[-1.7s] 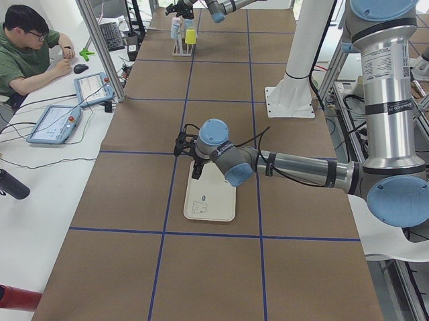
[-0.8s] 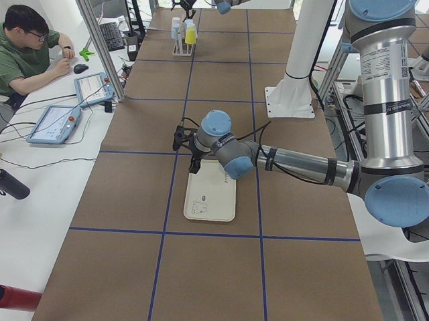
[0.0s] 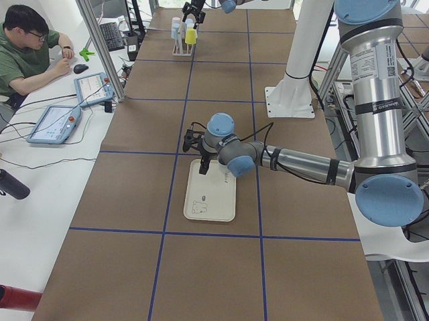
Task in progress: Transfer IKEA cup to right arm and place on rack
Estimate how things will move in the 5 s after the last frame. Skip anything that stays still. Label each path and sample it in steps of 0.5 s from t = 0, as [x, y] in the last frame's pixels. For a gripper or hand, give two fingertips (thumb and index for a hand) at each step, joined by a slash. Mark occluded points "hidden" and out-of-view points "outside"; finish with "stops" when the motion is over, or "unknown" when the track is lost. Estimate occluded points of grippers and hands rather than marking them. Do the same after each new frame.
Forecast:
robot's left gripper: [202, 171]/[206, 153] [213, 174]/[216, 157] [219, 173]/[221, 159] [222, 170]/[224, 161] [223, 167]/[224, 165] [219, 166]/[219, 165] [216, 147]/[216, 147] [209, 105]/[209, 105] [207, 77]/[206, 77] [207, 66]/[207, 66] [212, 61]/[211, 60]
robot's right gripper: [195, 30]/[185, 24] [196, 32]/[186, 26] [197, 33]/[187, 26] [197, 33]/[187, 27] [197, 34]/[187, 28] [198, 34]/[187, 28] [200, 37]/[189, 31] [204, 42]/[192, 37] [207, 50]/[194, 45] [213, 59]/[199, 54] [221, 65]/[205, 59]

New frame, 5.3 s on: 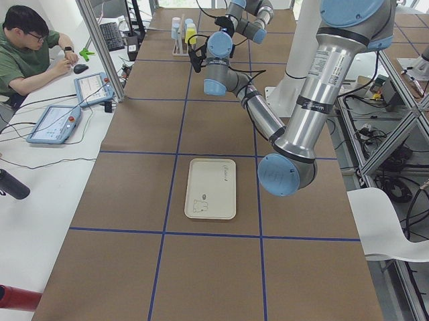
robot's left gripper: [212, 61]/[212, 61] [213, 62]/[213, 62] [213, 61]/[213, 60] [212, 61]/[212, 61] [212, 60]/[212, 59] [211, 59]/[211, 59] [211, 60]/[211, 59] [211, 59]/[211, 59] [213, 64]/[209, 51] [209, 72]/[203, 53] [200, 101]/[198, 81]
robot's right gripper: [222, 65]/[207, 59] [223, 63]/[207, 57] [222, 62]/[206, 54] [220, 61]/[204, 53] [219, 61]/[203, 52] [220, 61]/[204, 53] [219, 61]/[204, 53] [217, 59]/[205, 52] [216, 59]/[205, 53] [211, 58]/[200, 51] [197, 53]/[187, 45]

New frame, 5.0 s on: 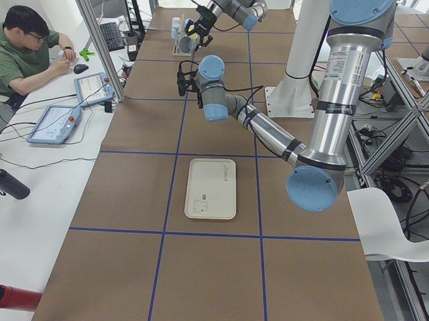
grey cup: [188, 43] [181, 34] [174, 24] [170, 17] [169, 13] [169, 14] [171, 18] [172, 23] [172, 25] [173, 27] [174, 30]
robot's left gripper: [200, 102]/[198, 83] [194, 128]/[196, 109] [195, 136]/[198, 117] stops
robot's right gripper: [196, 53]/[187, 45] [186, 43]/[177, 35] [180, 27]/[170, 21] [174, 16]/[164, 12] [170, 11]/[161, 11] [170, 11]/[161, 13] [173, 15]/[165, 17] [173, 18]/[165, 20] [174, 20]/[166, 22] [175, 21]/[167, 23] [175, 23]/[168, 25]

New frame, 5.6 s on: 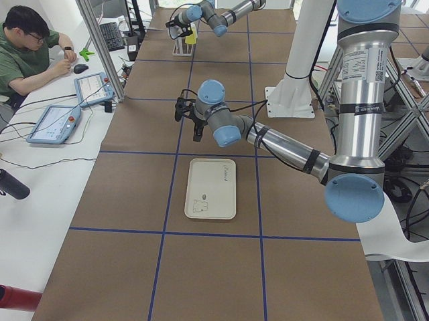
robot's left gripper: [195, 138]/[198, 119] [195, 138]/[198, 119] [195, 138]/[198, 119] [194, 138]/[197, 119] [188, 150]/[193, 131] [187, 159]/[193, 141] [187, 167]/[194, 148] [191, 205]/[200, 184] [212, 251]/[215, 227] [214, 242]/[216, 217] [208, 234]/[211, 209]
robot's right gripper: [176, 25]/[168, 28] [177, 25]/[167, 28] [174, 24]/[164, 27] [174, 26]/[161, 21] [177, 27]/[166, 16] [177, 33]/[171, 23] [184, 38]/[178, 28] [183, 28]/[176, 18] [184, 21]/[178, 11] [192, 13]/[185, 5] [205, 4]/outside

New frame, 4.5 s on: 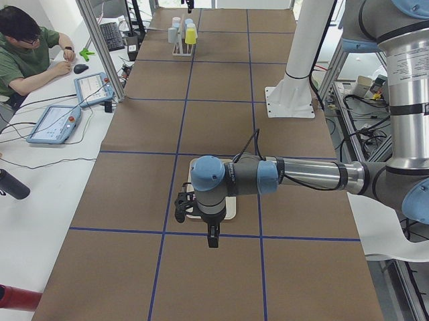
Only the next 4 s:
hand on the left: [70, 62]/[72, 65] [69, 62]/[72, 64] [68, 61]/[71, 64] [68, 61]/[71, 64] [68, 61]/[71, 64] [71, 70]/[75, 69] [72, 72]/[76, 70] [70, 60]/[74, 63] [69, 54]/[72, 59]
robot's left gripper: [215, 243]/[216, 218] [208, 234]/[211, 209] [210, 237]/[213, 212] [212, 239]/[215, 214] [212, 238]/[215, 213] [212, 237]/[215, 213] [213, 238]/[215, 213] [216, 241]/[218, 216] [217, 242]/[219, 217]
robot's right gripper: [191, 14]/[184, 6] [204, 4]/outside [219, 6]/outside stops

